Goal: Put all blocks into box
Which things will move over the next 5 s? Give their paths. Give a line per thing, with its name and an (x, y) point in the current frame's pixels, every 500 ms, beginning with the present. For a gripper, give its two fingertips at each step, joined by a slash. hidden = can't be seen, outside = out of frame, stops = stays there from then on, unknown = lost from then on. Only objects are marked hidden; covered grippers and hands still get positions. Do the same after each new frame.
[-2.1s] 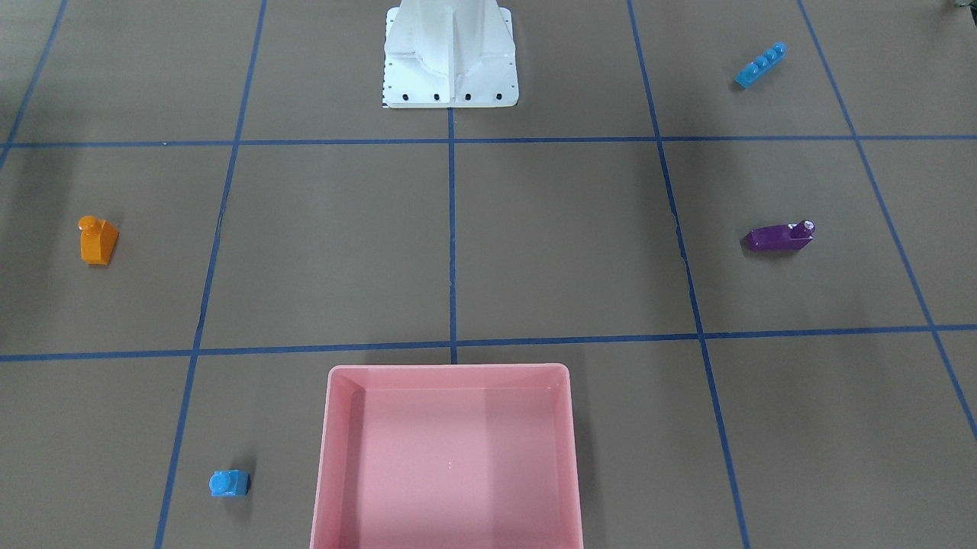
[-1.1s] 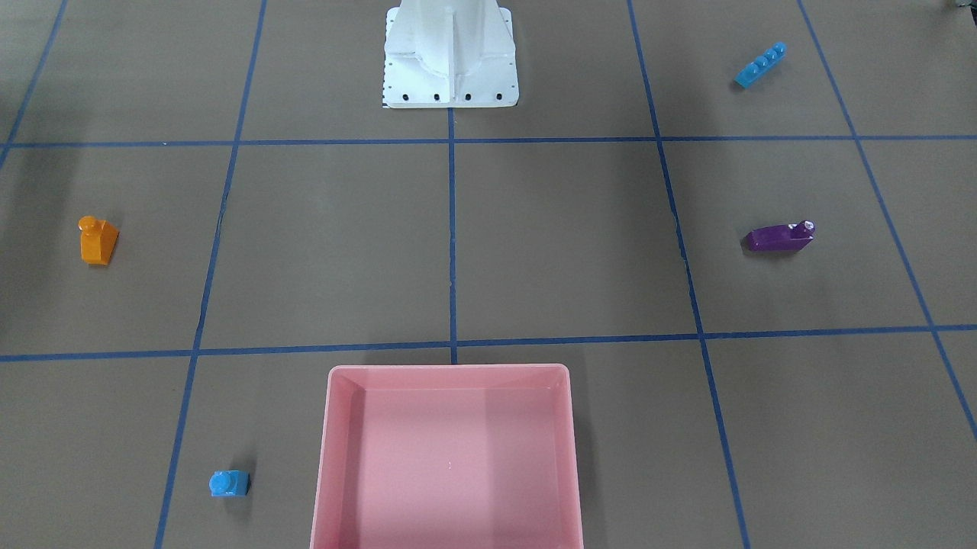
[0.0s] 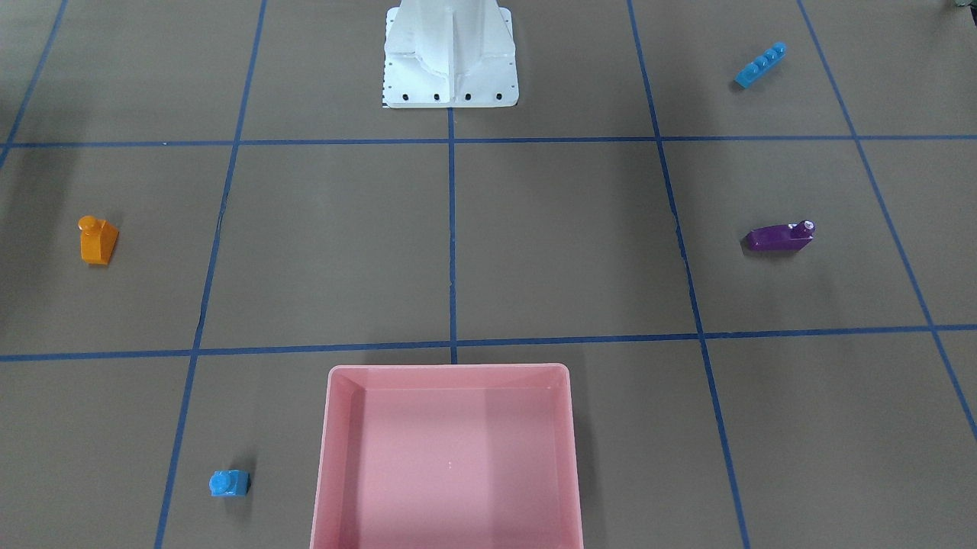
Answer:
orange block: (98, 241) (98, 241) (98, 241) (98, 241) (98, 241) (98, 241) (118, 256) (207, 329) (296, 401) (376, 462) (424, 466)
robot's left gripper: outside outside/(955, 115) (974, 145)/(923, 129) (949, 162)/(896, 146) (948, 167)/(894, 151) (948, 167)/(894, 151) (939, 177)/(883, 162) (895, 204)/(836, 178) (886, 220)/(837, 180) (871, 227)/(826, 186) (830, 232)/(797, 189)
robot's right gripper: outside outside outside (83, 231)/(29, 233) (126, 239)/(74, 239) (126, 240)/(75, 240) (115, 243)/(95, 242) (172, 291)/(150, 289) (312, 388)/(288, 382) (398, 460)/(374, 450) (426, 451)/(402, 442)

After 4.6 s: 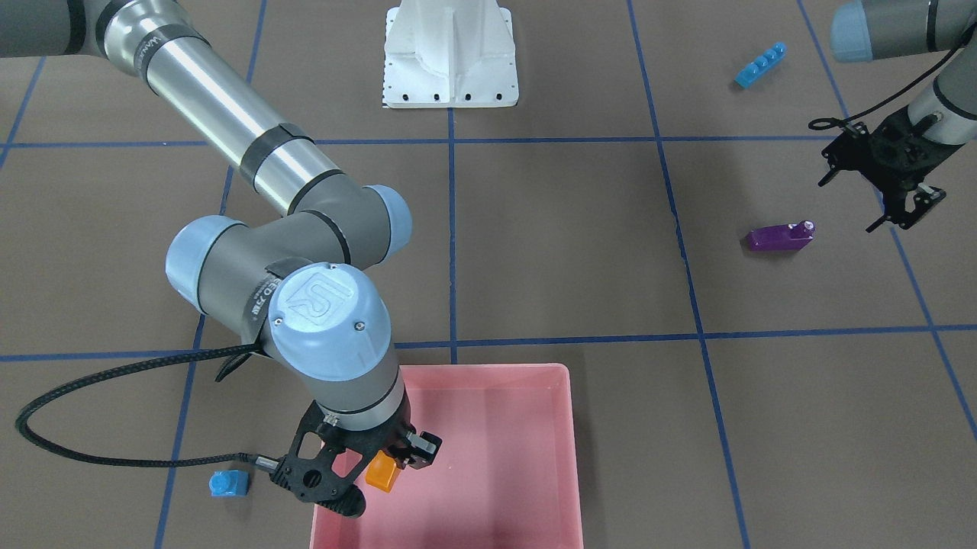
orange block: (385, 468) (428, 465) (458, 463) (463, 462) stops
purple block: (780, 236) (780, 236) (780, 236) (780, 236) (776, 237) (749, 242) (721, 247) (667, 303) (600, 385) (534, 467) (521, 474)
robot's left gripper: (867, 228)/(823, 186) (828, 233)/(797, 190) (827, 246)/(802, 203) (816, 255)/(795, 212) (806, 255)/(786, 216) (787, 245)/(777, 230) (752, 240)/(740, 224) (672, 288)/(654, 274) (591, 371)/(566, 364) (544, 449)/(517, 447) (531, 454)/(502, 451)
robot's right gripper: (403, 460)/(379, 450) (428, 451)/(403, 441) (442, 461)/(377, 436) (401, 469)/(336, 442) (357, 477)/(292, 452) (329, 481)/(266, 456) (267, 497)/(203, 473) (234, 490)/(172, 468) (231, 481)/(169, 464) (242, 477)/(182, 463) (258, 477)/(202, 465)

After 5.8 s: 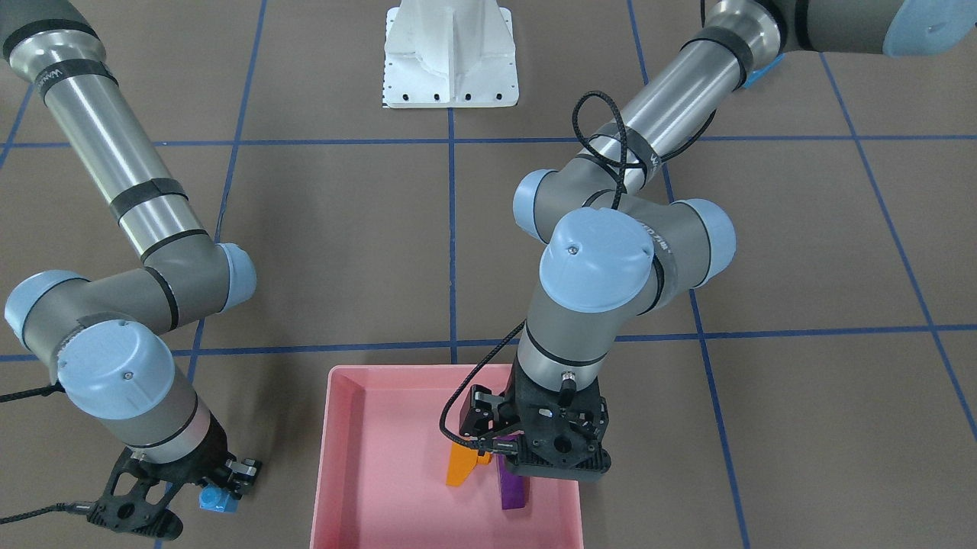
small blue block: (218, 497) (301, 481) (377, 464) (376, 446) (376, 428) hidden hidden (376, 421) stops
robot's left gripper: (559, 455)/(487, 447) (619, 413)/(551, 401) (712, 314)/(651, 297) (780, 219)/(724, 205) (806, 150)/(756, 135) (801, 116)/(760, 92) (778, 98)/(743, 73) (769, 85)/(737, 60) (770, 79)/(741, 56) (770, 75)/(754, 63) (770, 60)/(756, 52)
robot's right gripper: (242, 493)/(219, 488) (287, 512)/(261, 504) (402, 460)/(378, 452) (443, 439)/(388, 423) (424, 429)/(362, 411) (403, 430)/(340, 411) (350, 440)/(286, 421) (309, 434)/(245, 417) (304, 431)/(241, 415) (303, 431)/(240, 415) (281, 437)/(218, 420)

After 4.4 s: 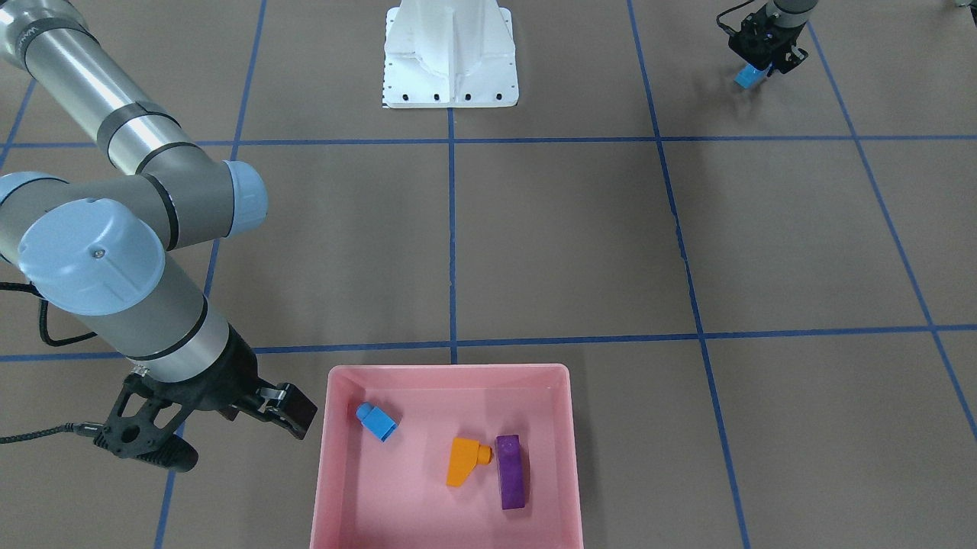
long blue block: (759, 64) (762, 54) (734, 85) (687, 140) (640, 195) (588, 273) (535, 354) (513, 418) (492, 480) (486, 492) (485, 486)
robot's left gripper: (769, 76)/(751, 62) (771, 63)/(758, 54) (742, 80)/(727, 73) (688, 137)/(672, 131) (648, 197)/(629, 190) (598, 263)/(577, 256) (548, 340)/(523, 335) (519, 427)/(492, 423) (512, 476)/(482, 473) (531, 480)/(457, 471) (528, 485)/(450, 474)
robot's right gripper: (303, 431)/(240, 415) (292, 436)/(228, 419) (179, 417)/(116, 405) (32, 335)/outside outside outside outside outside outside outside outside

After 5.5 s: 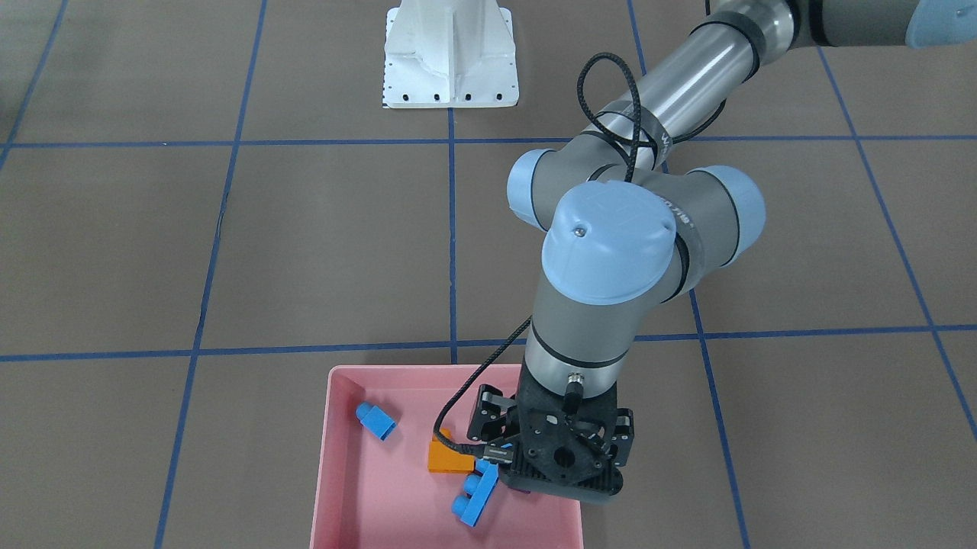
orange block: (449, 453) (449, 453) (448, 458) (448, 466) stops
green block: hidden (12, 354) (111, 373) (269, 405) (406, 430) (407, 418) (408, 406) (409, 395) stops
robot's left gripper: (579, 473)/(498, 458) (739, 433)/(663, 411) (884, 389)/(813, 368) (962, 327)/(891, 313) outside/(909, 254) outside outside outside outside outside outside
robot's right gripper: outside outside (160, 388)/(133, 387) (387, 429)/(360, 425) (433, 430)/(376, 421) (242, 427)/(175, 418) outside outside outside outside outside

